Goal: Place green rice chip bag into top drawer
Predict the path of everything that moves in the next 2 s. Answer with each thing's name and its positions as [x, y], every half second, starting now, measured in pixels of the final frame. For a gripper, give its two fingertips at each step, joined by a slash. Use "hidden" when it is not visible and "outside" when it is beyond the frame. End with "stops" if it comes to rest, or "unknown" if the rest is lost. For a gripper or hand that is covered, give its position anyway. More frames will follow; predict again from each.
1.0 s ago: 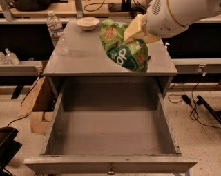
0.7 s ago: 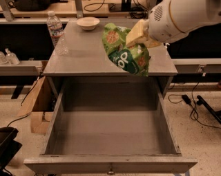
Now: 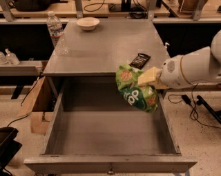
green rice chip bag: [137, 88] [136, 95] [135, 101] [134, 113] [132, 136]
robot gripper: [139, 83]/[143, 85] [138, 89]/[142, 91] [137, 96]/[141, 97] [134, 99]/[143, 103] [126, 94]/[152, 106]

